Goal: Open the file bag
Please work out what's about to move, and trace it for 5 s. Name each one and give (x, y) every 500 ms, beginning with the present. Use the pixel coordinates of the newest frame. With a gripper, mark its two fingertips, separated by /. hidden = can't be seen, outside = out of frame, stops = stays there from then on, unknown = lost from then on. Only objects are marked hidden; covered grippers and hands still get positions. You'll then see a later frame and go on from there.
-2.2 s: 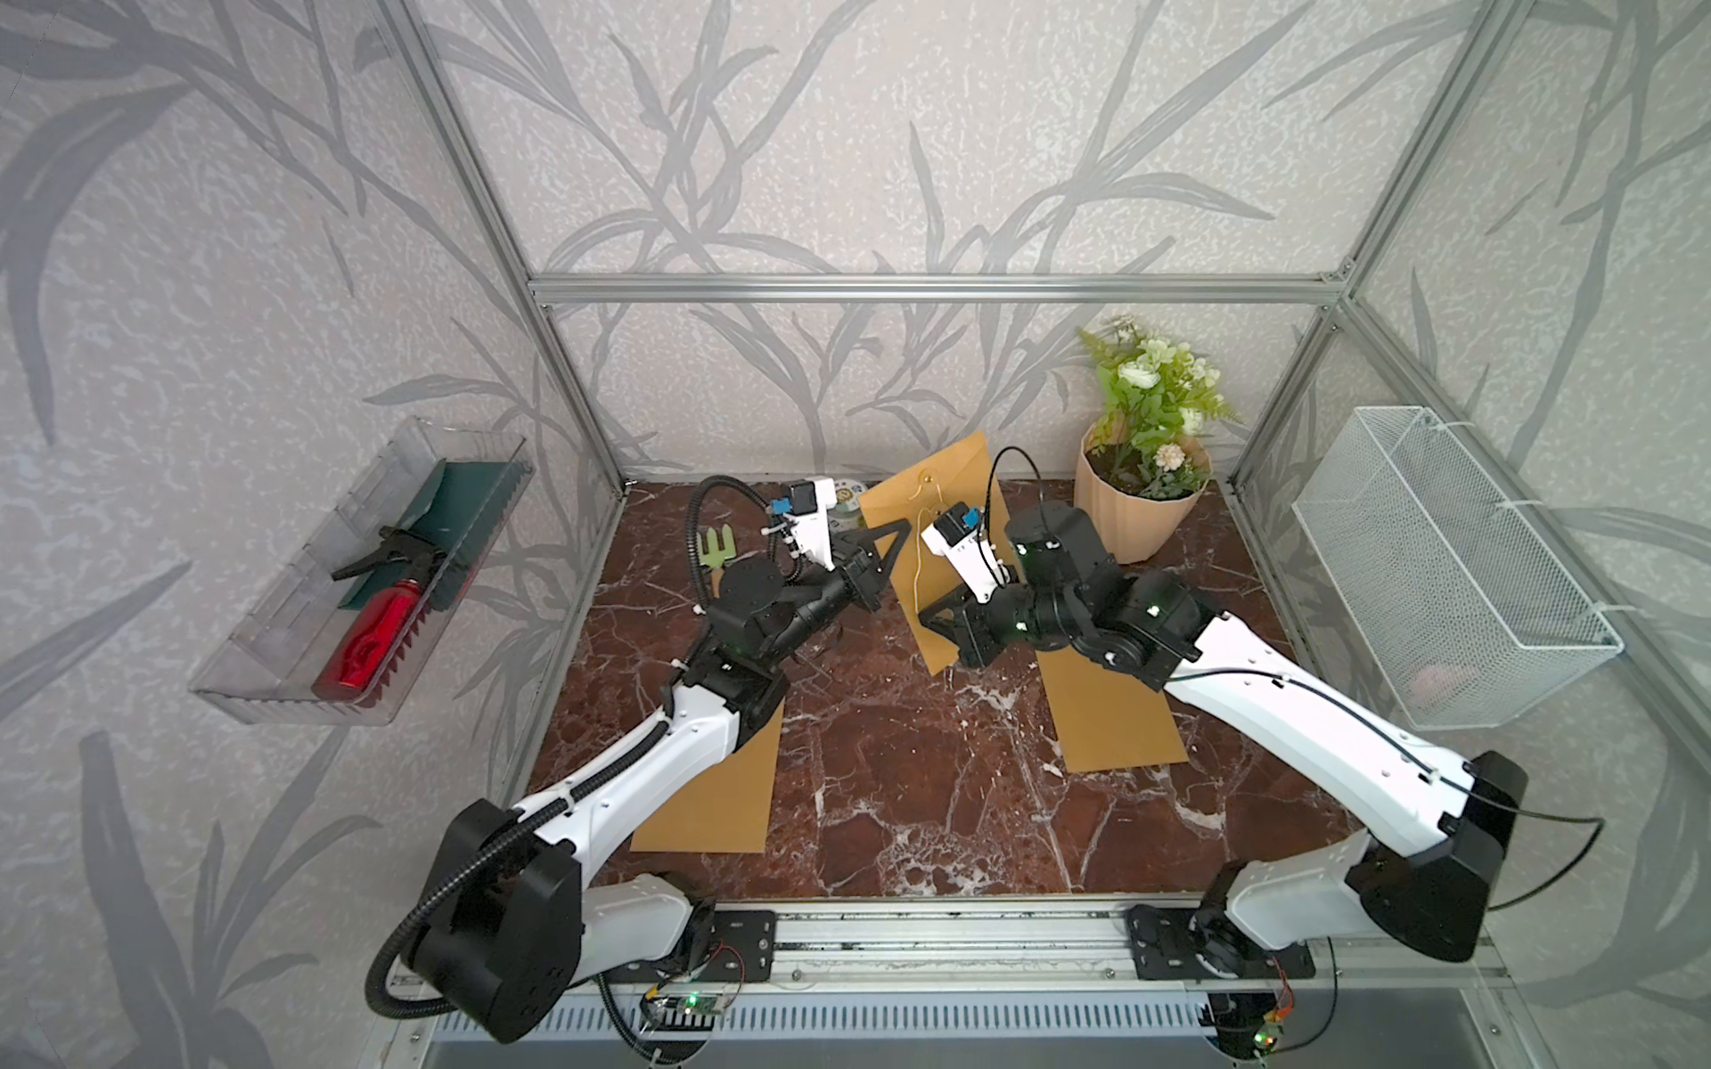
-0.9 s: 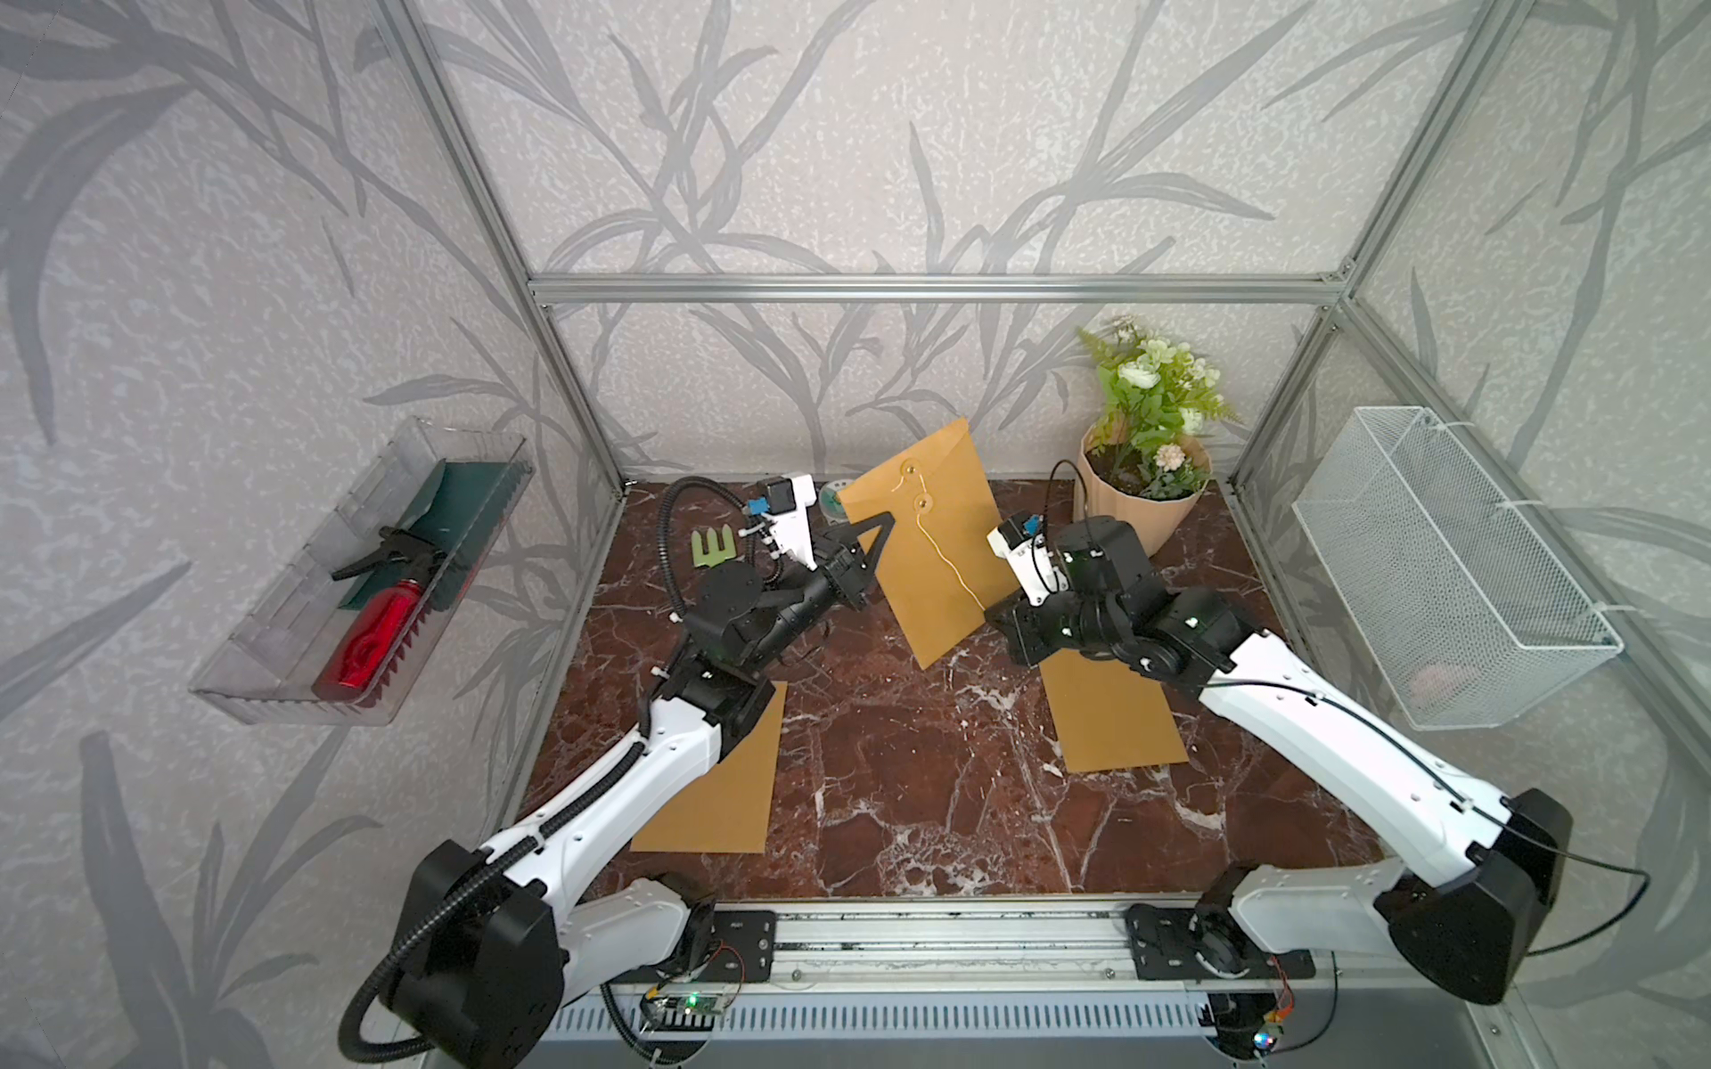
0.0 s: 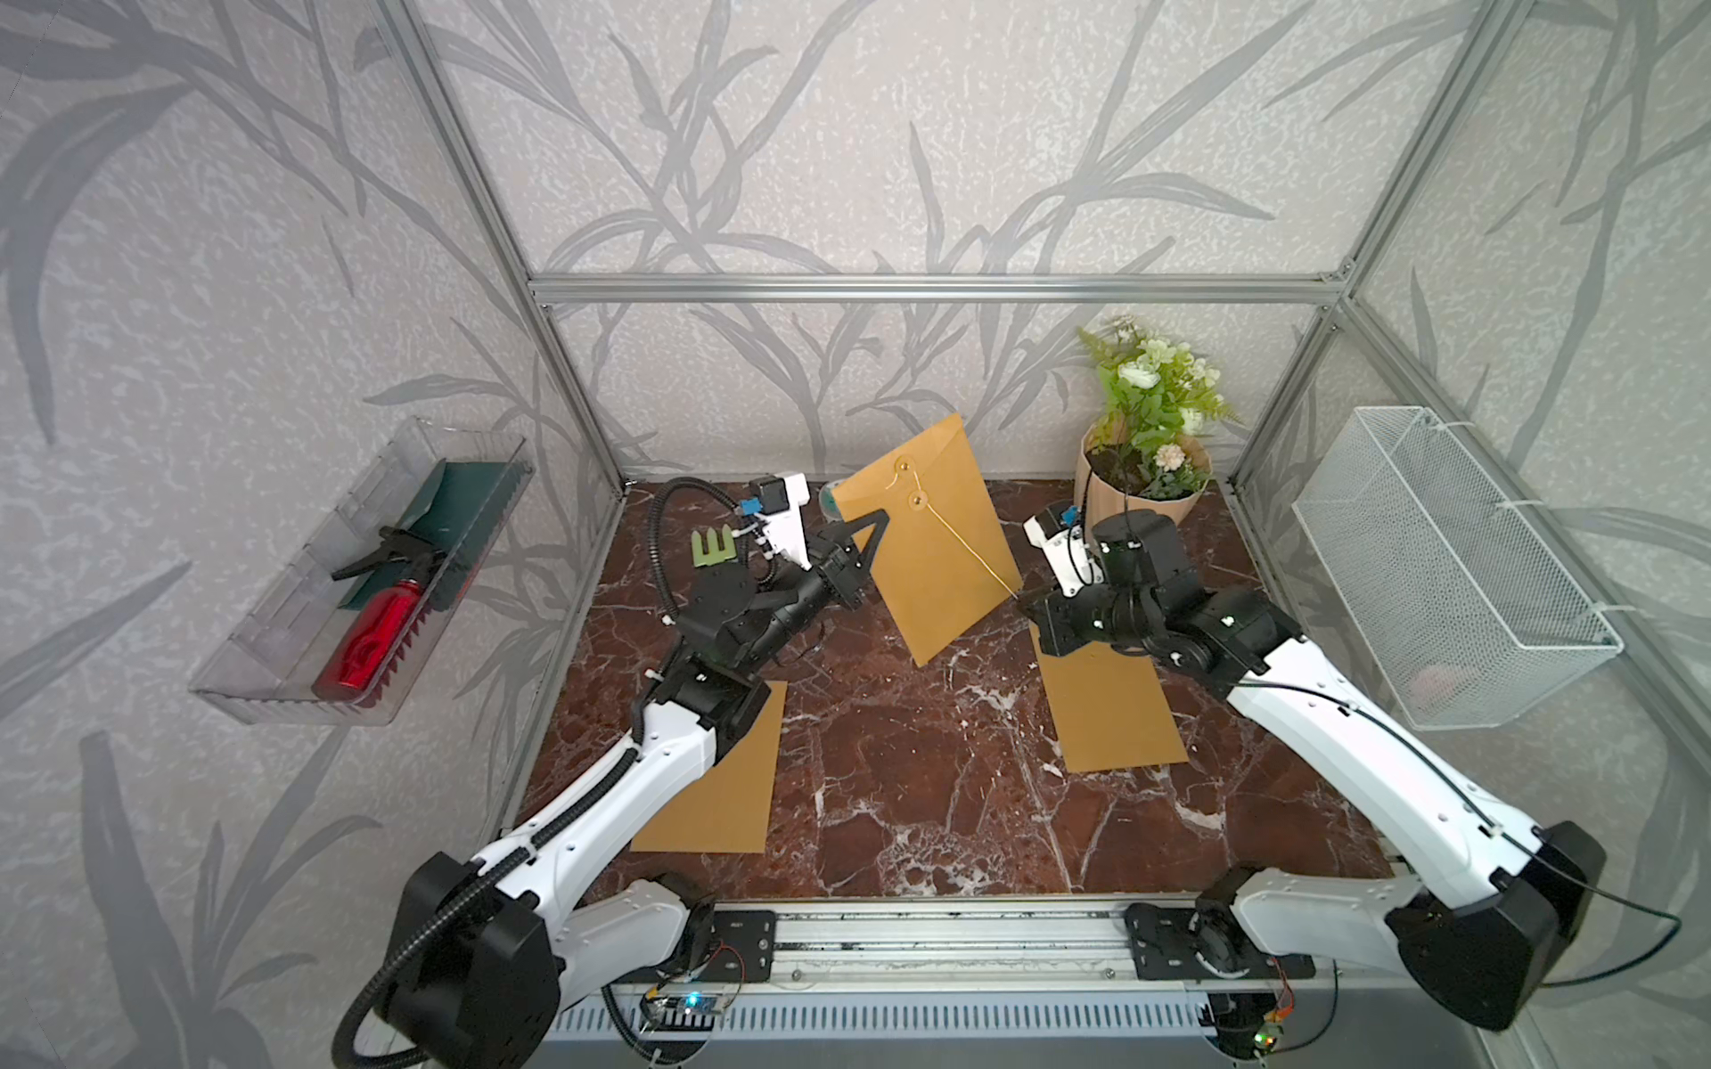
brown paper file bag: (928, 537) (932, 559) (938, 591) (936, 621) (943, 635) (953, 652) (971, 659) (989, 655) (994, 648) (986, 643) (984, 639)
robot's left gripper: (881, 513)/(881, 513) (884, 518)/(885, 518) (896, 556)/(896, 557) (899, 582)/(900, 582) (906, 601)/(906, 601) (922, 613)/(922, 613) (941, 617)/(942, 617) (960, 612)/(960, 613) (962, 605)/(962, 606) stops
robot's right gripper: (1020, 604)/(1022, 603) (1039, 598)/(1041, 597) (1061, 571)/(1063, 570) (1076, 543)/(1078, 542) (1076, 523)/(1078, 522) (1055, 513)/(1056, 512) (1012, 496)/(1014, 495) (955, 488)/(957, 487) (895, 502)/(896, 501) (978, 562)/(999, 544) (995, 574)/(1014, 559)

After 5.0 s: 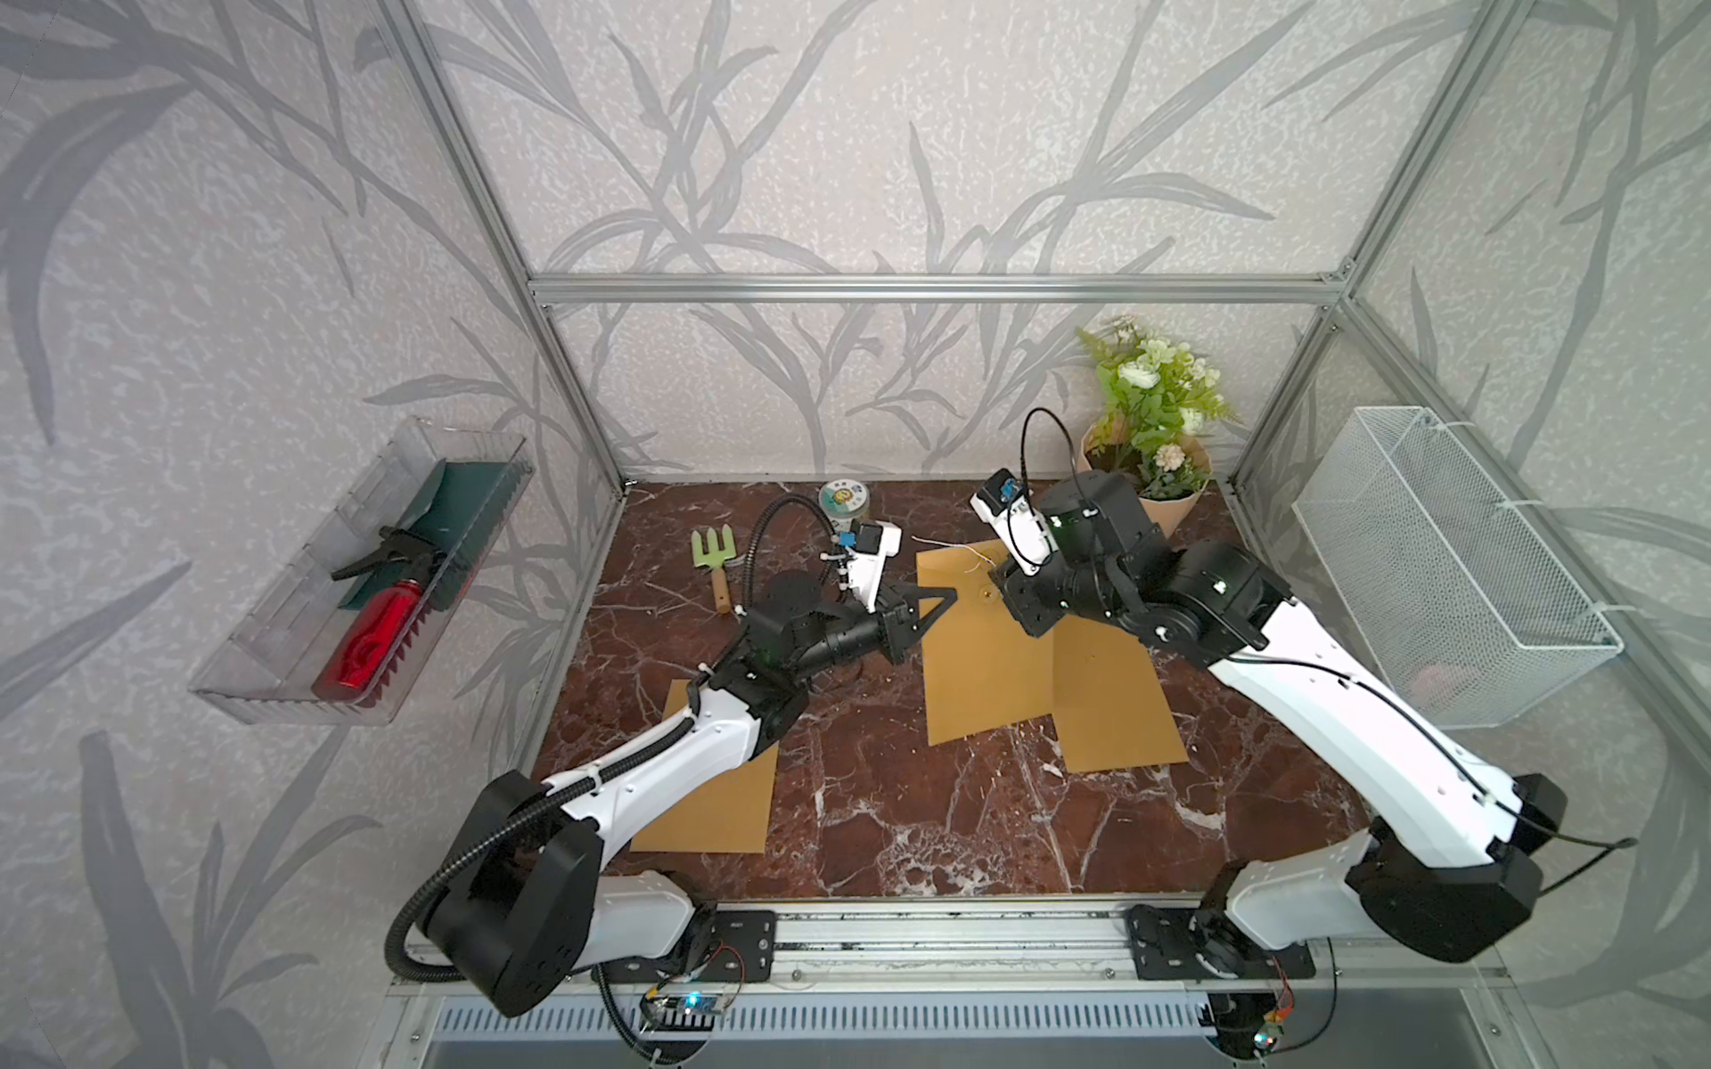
brown paper file bag: (984, 639) (983, 638) (981, 636) (981, 632) (981, 626) (981, 616) (979, 605) (979, 592) (953, 561) stops
robot's left gripper: (955, 595)/(955, 595) (954, 595)/(954, 595) (952, 593)/(953, 594) (952, 592)/(952, 592) (949, 581)/(950, 582) (948, 574)/(948, 574) (941, 563)/(942, 564) (934, 551)/(934, 551) (911, 529)/(912, 530) stops
robot's right gripper: (995, 574)/(1014, 559) (988, 576)/(1007, 561) (989, 574)/(993, 571) (974, 568)/(976, 566) (949, 554)/(950, 553) (930, 541)/(932, 540) (914, 550)/(916, 549) (912, 546)/(913, 544) (930, 579)/(932, 578) (956, 578)/(957, 577) (991, 562)/(993, 561)

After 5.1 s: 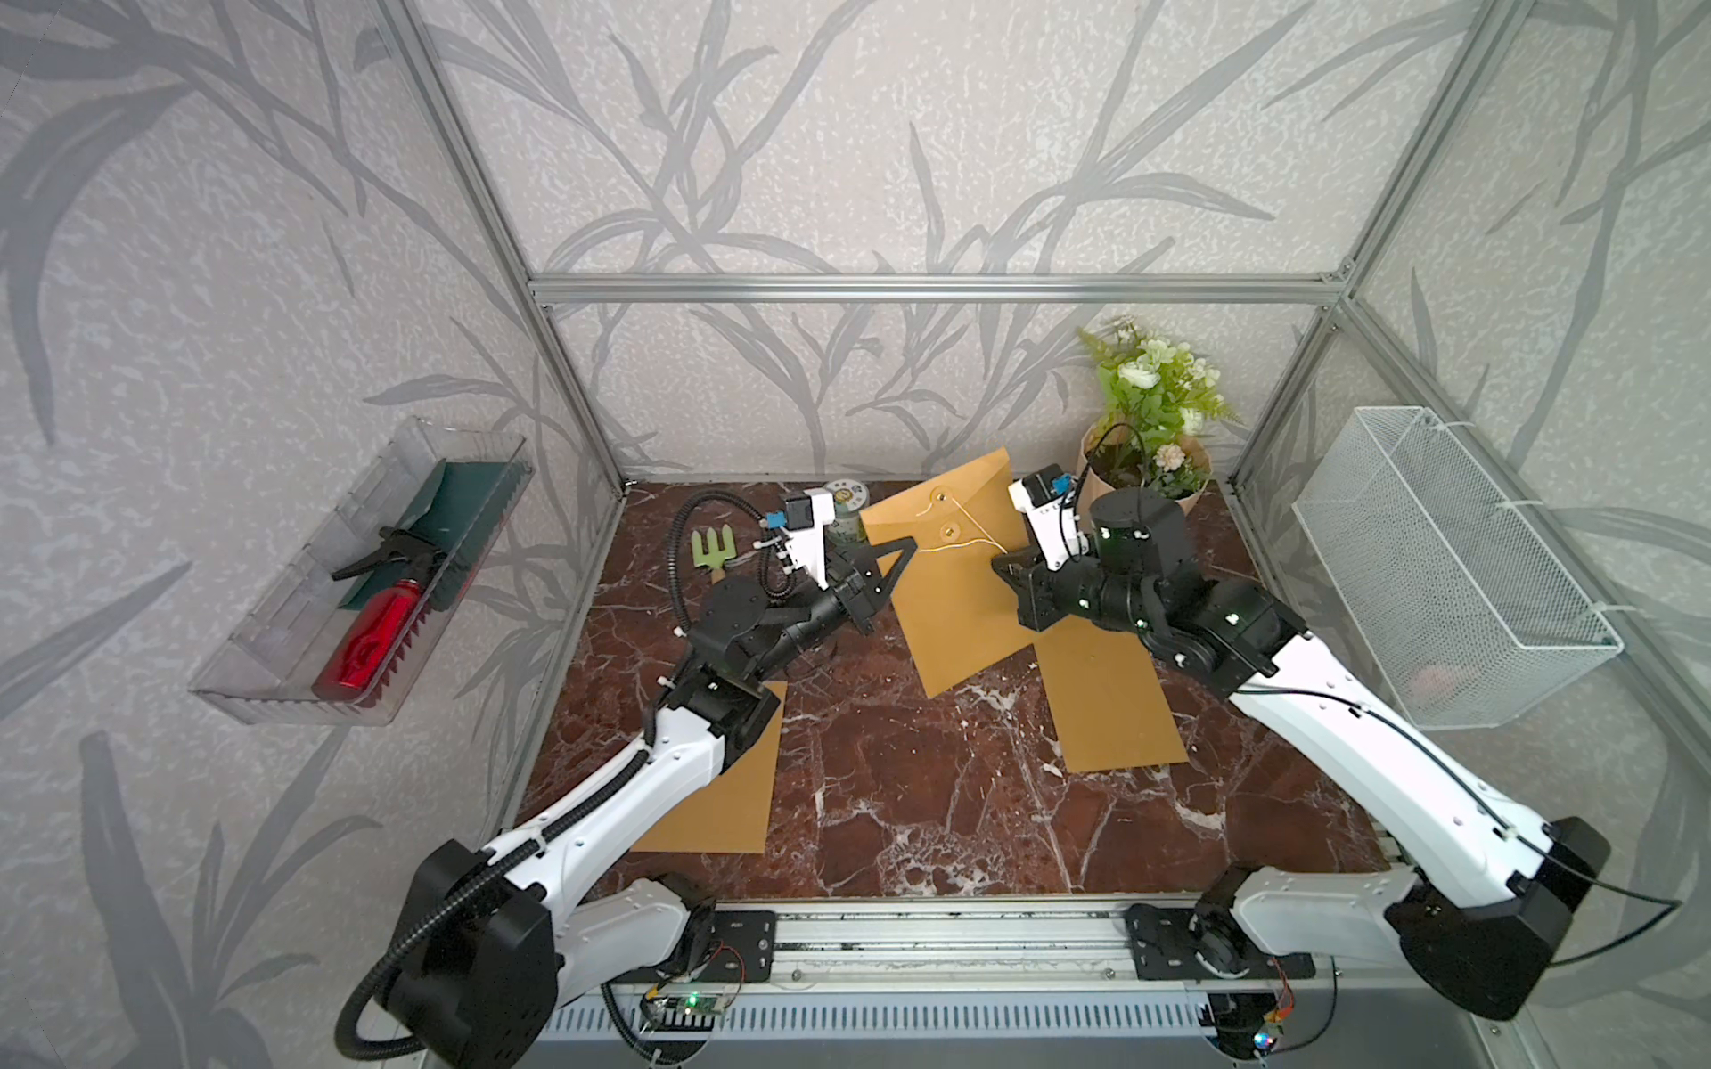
brown paper file bag: (952, 569) (938, 578) (923, 587) (912, 592) (917, 600) (943, 615) (956, 622) (970, 630) (980, 651) (974, 665) (973, 668)
robot's left gripper: (908, 539)/(909, 539) (904, 554)/(904, 554) (887, 556)/(888, 557) (878, 562)/(879, 563) (883, 568)/(884, 569) (913, 586)/(914, 587) (922, 591)/(922, 591) (934, 599)/(934, 600) (950, 622)/(950, 623) stops
robot's right gripper: (996, 562)/(999, 561) (1014, 566)/(1016, 566) (1035, 582)/(1052, 574) (1058, 595)/(1088, 582) (1053, 599)/(1094, 582) (1024, 586)/(1063, 569) (1011, 574)/(1047, 558) (1007, 560)/(1041, 542) (1008, 556)/(1040, 536) (1006, 560)/(1033, 539) (1024, 568)/(1055, 541)

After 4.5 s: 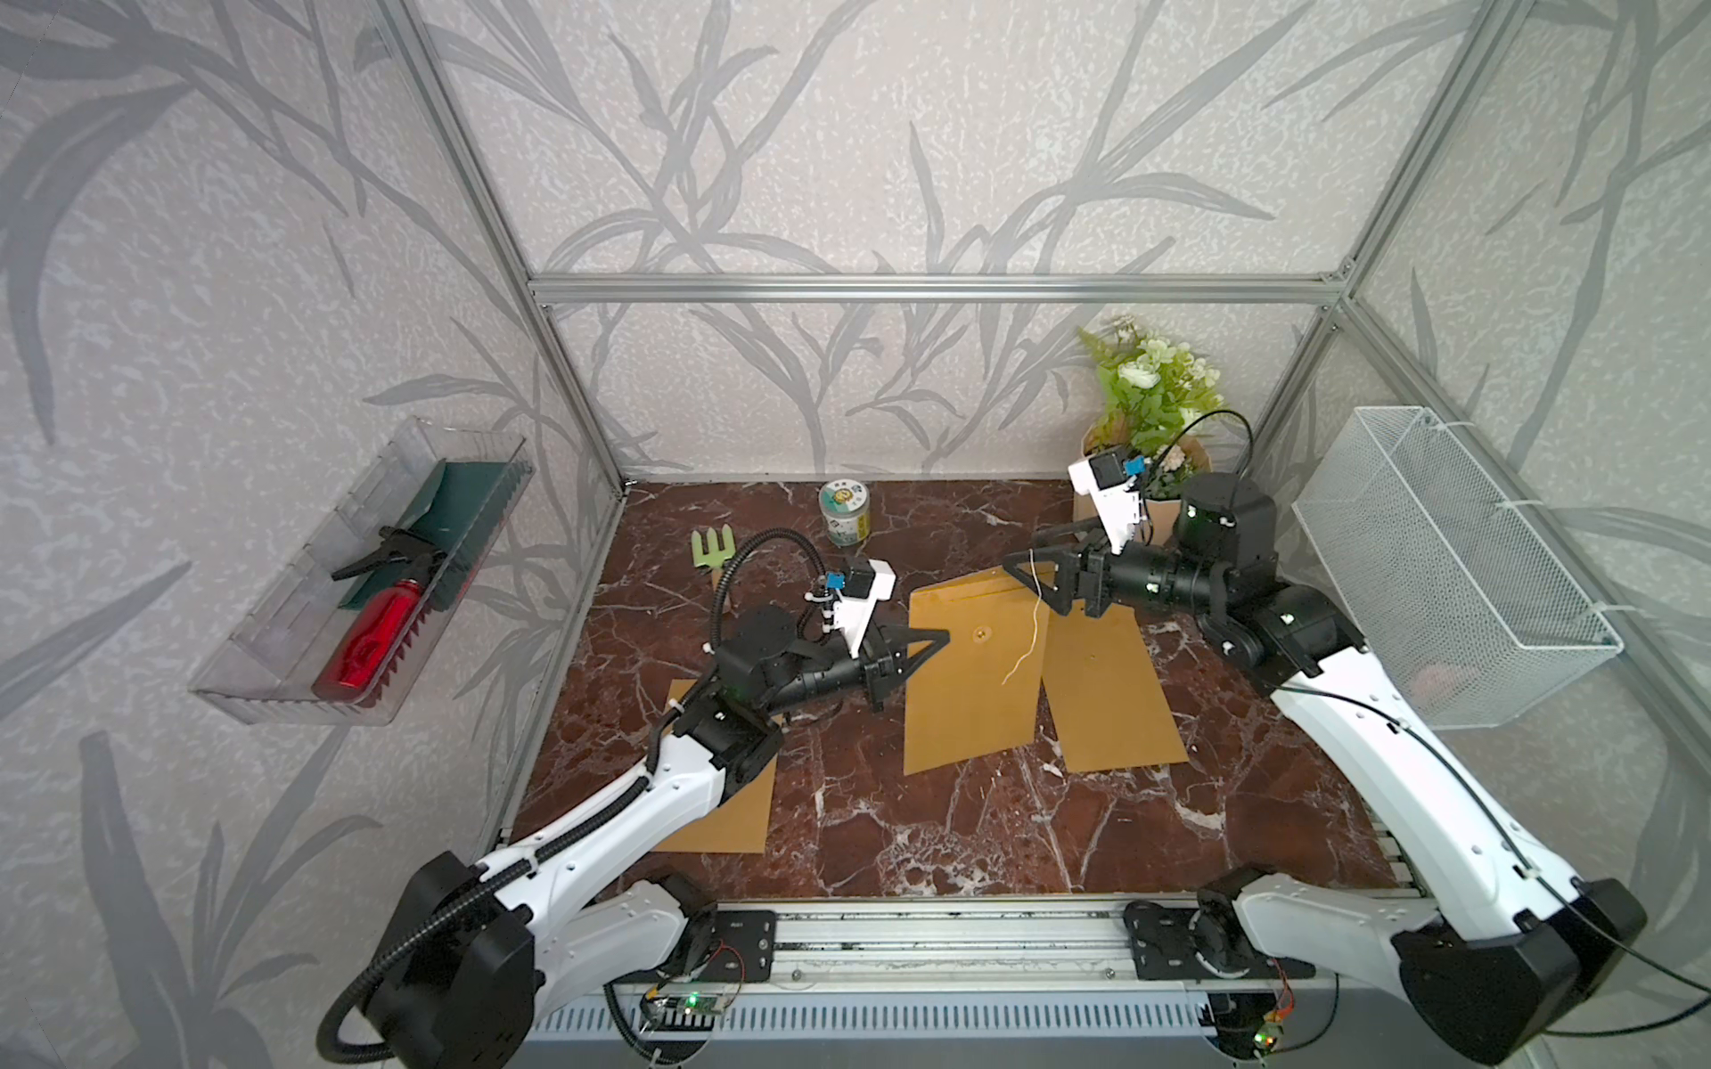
robot's left gripper: (947, 637)/(947, 637) (943, 632)/(943, 632) (931, 617)/(931, 618) (936, 616)/(936, 617) (944, 623)/(944, 624) (943, 621)/(944, 622) (935, 576)/(945, 593) (952, 563)/(952, 563) (940, 561)/(946, 568) (868, 564)/(890, 578) (823, 590)/(848, 601)
robot's right gripper: (1006, 560)/(1033, 539) (1028, 567)/(1059, 541) (1043, 591)/(1076, 563) (1024, 590)/(1054, 564) (1019, 575)/(1034, 554) (1023, 568)/(1026, 564) (1023, 571)/(1024, 570) (1023, 575)/(1024, 574) (1020, 577)/(1021, 575) (1005, 579)/(1006, 579) (989, 599)/(989, 598)

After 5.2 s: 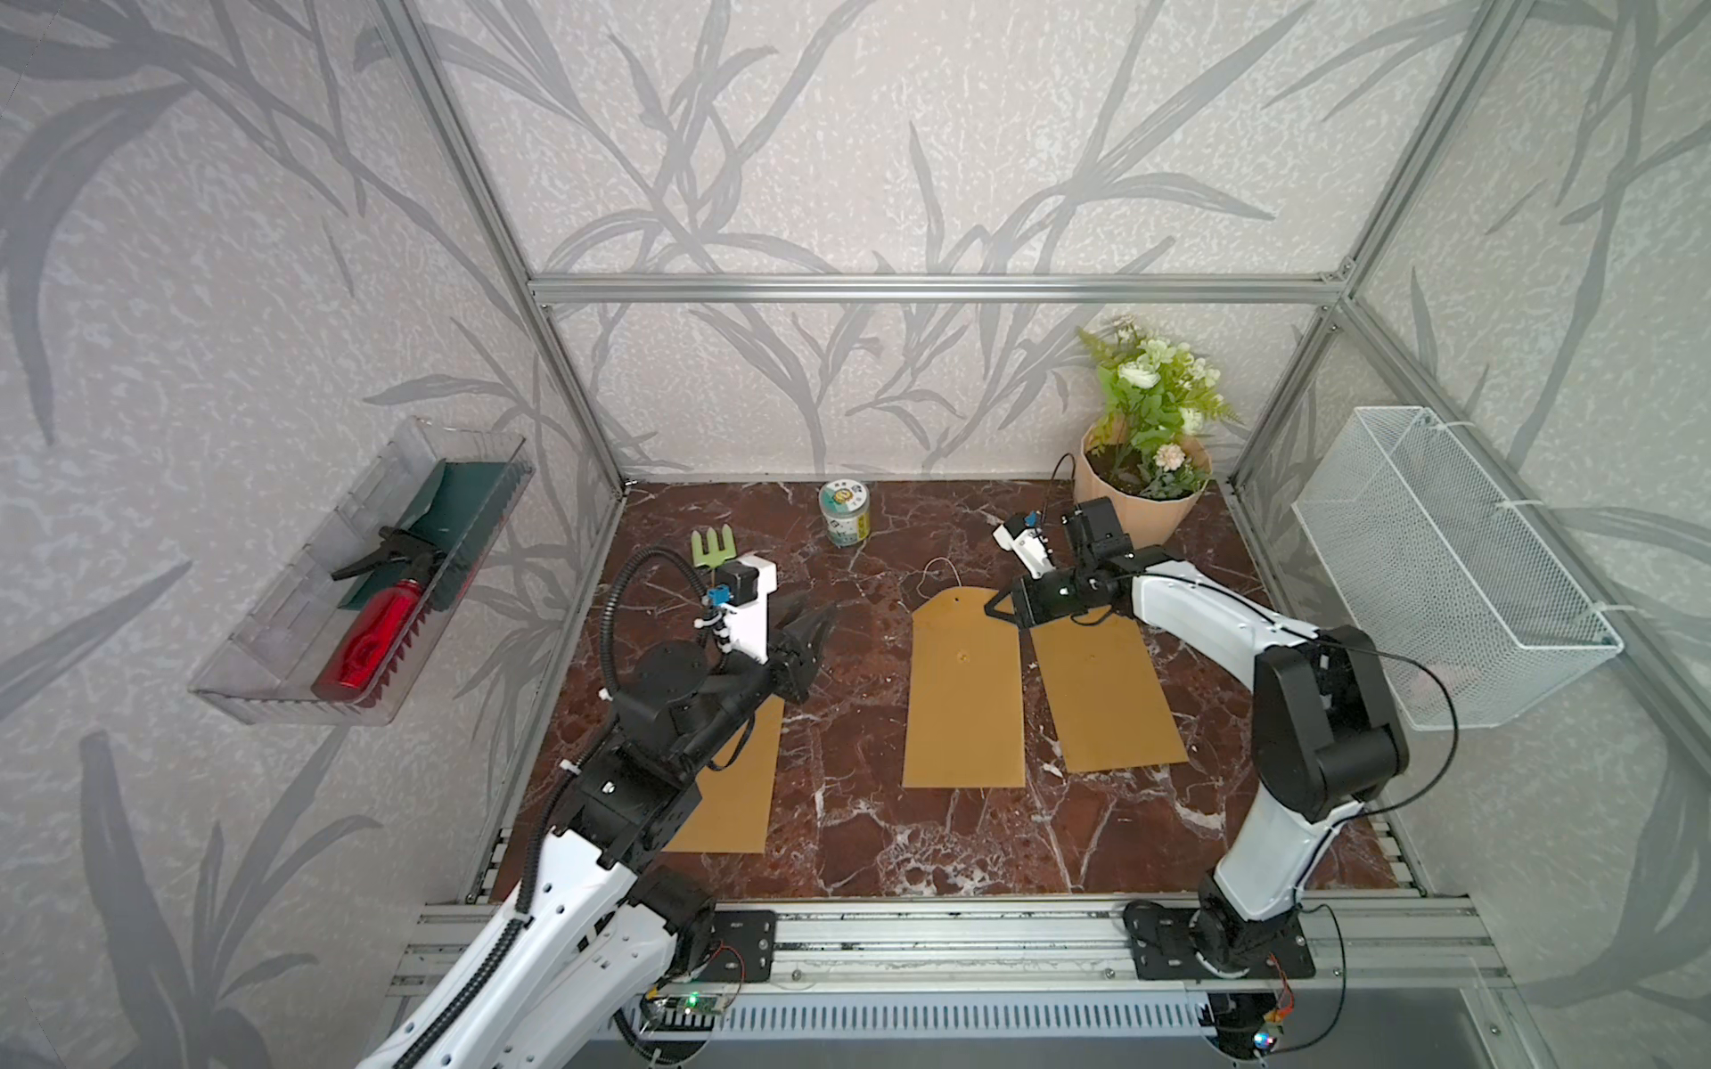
robot's left gripper: (806, 595)/(832, 605) (799, 606)/(825, 616) (799, 607)/(825, 617) (795, 606)/(821, 615) (744, 620)/(780, 622) (651, 669)/(723, 646) (639, 718)/(702, 685) (630, 741)/(686, 701) (626, 737)/(674, 695) (634, 733)/(678, 691) (638, 727)/(679, 688)
robot's right gripper: (988, 609)/(988, 609) (990, 605)/(991, 605) (996, 609)/(1004, 607) (995, 605)/(1017, 599) (1017, 566)/(1049, 555) (917, 649)/(953, 634) (855, 703)/(894, 697) (809, 703)/(849, 700) (784, 709)/(823, 710) (763, 707)/(802, 709) (747, 712)/(786, 716)

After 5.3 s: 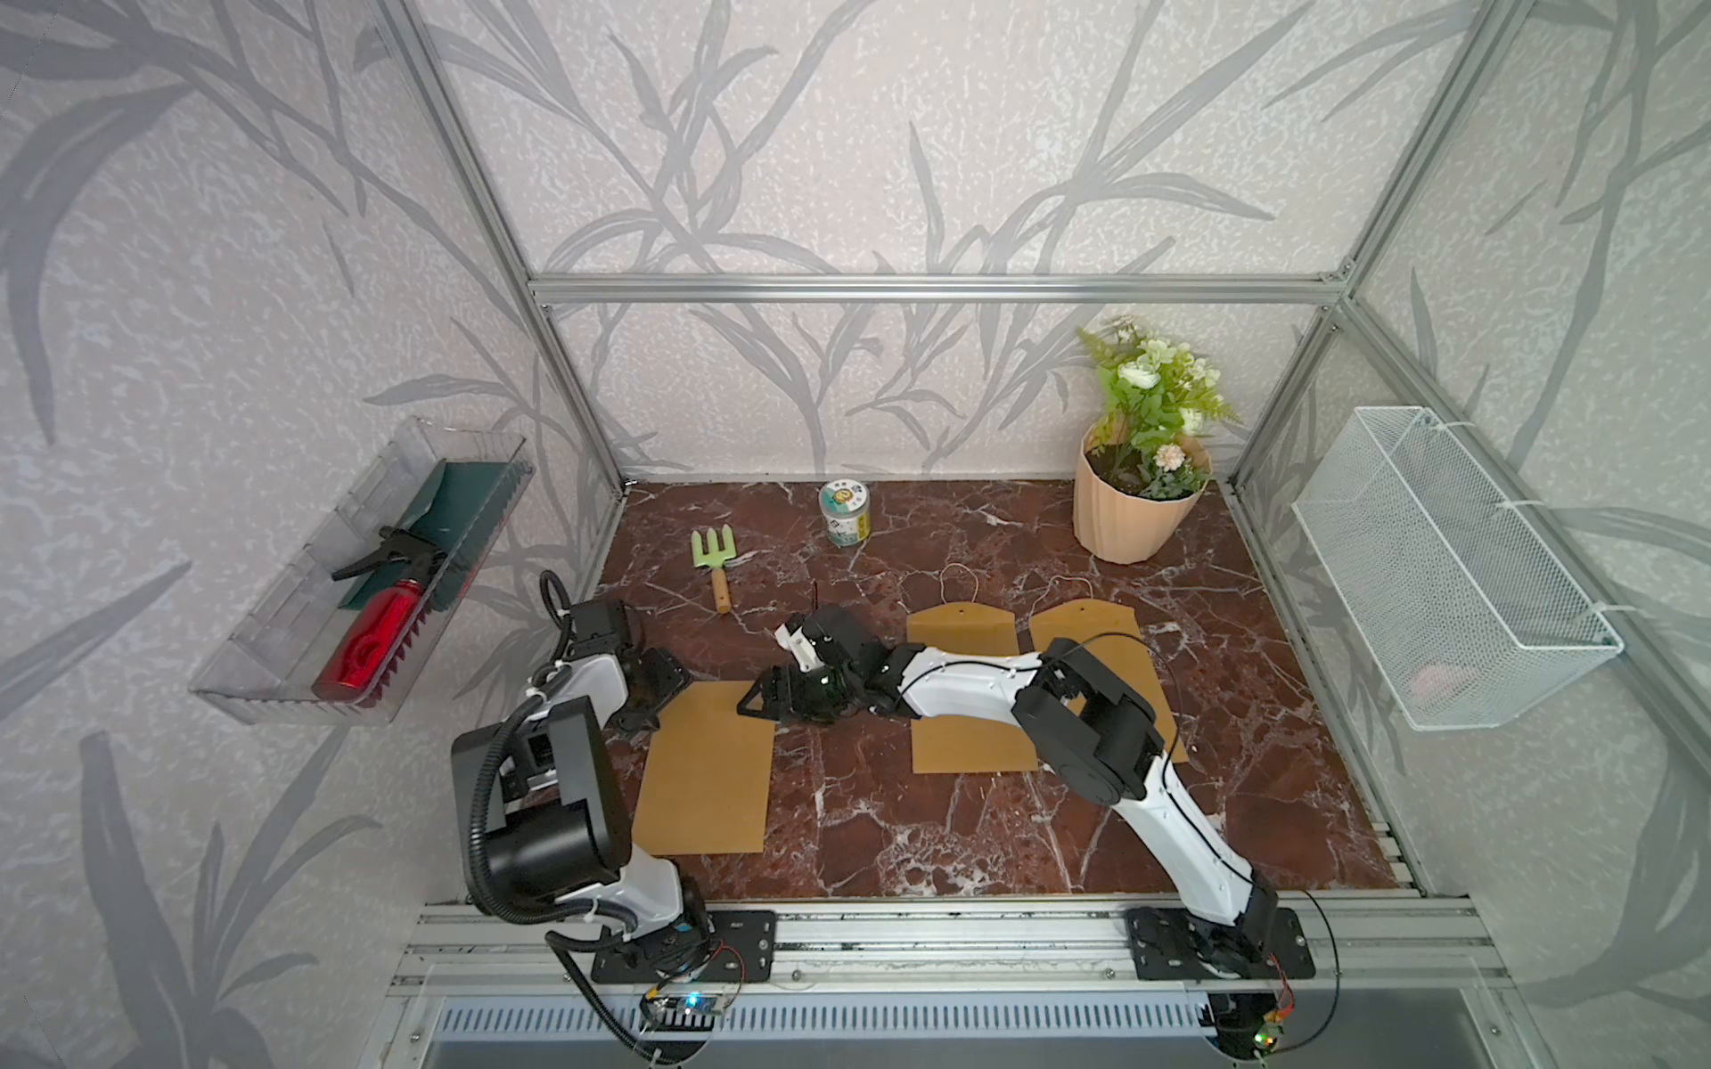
brown paper file bag: (709, 767) (701, 765) (707, 764) (753, 735) (826, 684) (889, 640) (892, 617) (899, 596) (893, 581) (881, 569) (872, 559)
robot's left gripper: (645, 715)/(682, 681) (648, 711)/(681, 681) (666, 700)/(697, 671) (692, 663)/(726, 634) (728, 611)/(768, 593) (774, 594)/(806, 584) (815, 560)/(833, 559) (838, 552)/(842, 552) (840, 545)/(842, 546) (832, 538)/(832, 538) (808, 532)/(808, 532)
robot's right gripper: (738, 711)/(775, 717) (727, 707)/(760, 716) (735, 715)/(746, 718) (764, 707)/(766, 707) (848, 647)/(849, 646) (906, 599)/(907, 599) (913, 575)/(913, 574) (924, 554)/(925, 553) (921, 536)/(922, 536) (915, 549)/(925, 543) (928, 590)/(935, 587)

